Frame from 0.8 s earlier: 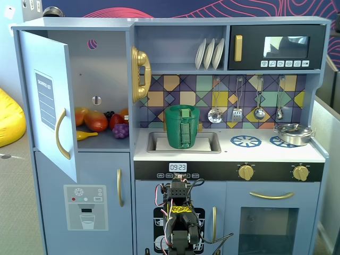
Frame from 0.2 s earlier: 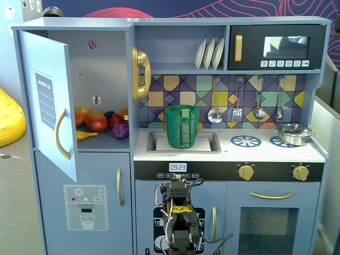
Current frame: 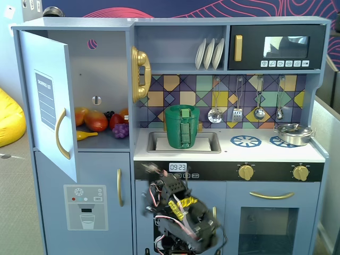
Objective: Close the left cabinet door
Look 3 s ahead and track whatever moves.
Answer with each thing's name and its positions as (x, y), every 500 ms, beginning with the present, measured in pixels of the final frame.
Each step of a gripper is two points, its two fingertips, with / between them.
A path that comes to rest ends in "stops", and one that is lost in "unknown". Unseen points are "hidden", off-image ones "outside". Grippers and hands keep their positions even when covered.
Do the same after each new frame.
blue cabinet door with shopping list: (49, 100) (49, 100) (49, 100) (56, 98) (71, 93) (77, 90) (77, 90)
black robot gripper: (145, 206)/(144, 214) (81, 216)/(81, 225) (44, 196)/(44, 205) (39, 171)/(38, 180) (78, 145)/(75, 153) (123, 158)/(119, 165) (160, 194)/(160, 203)

